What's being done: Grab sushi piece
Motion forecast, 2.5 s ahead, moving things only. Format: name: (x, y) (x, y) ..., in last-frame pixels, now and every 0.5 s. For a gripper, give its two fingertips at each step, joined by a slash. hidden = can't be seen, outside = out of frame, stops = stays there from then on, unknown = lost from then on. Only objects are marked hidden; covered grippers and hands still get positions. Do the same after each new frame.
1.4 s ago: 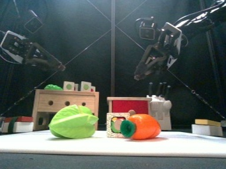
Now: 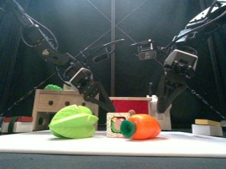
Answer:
robot's left gripper: (113, 108)/(112, 110) (117, 103)/(116, 104) (115, 108)/(115, 110) (115, 116)/(115, 120) (115, 116)/(115, 120) (116, 121)/(117, 125)
robot's right gripper: (160, 106)/(158, 107) (160, 106)/(158, 107) (161, 109)/(159, 110) (161, 110)/(159, 111) (167, 101)/(165, 103) (167, 101)/(165, 103)

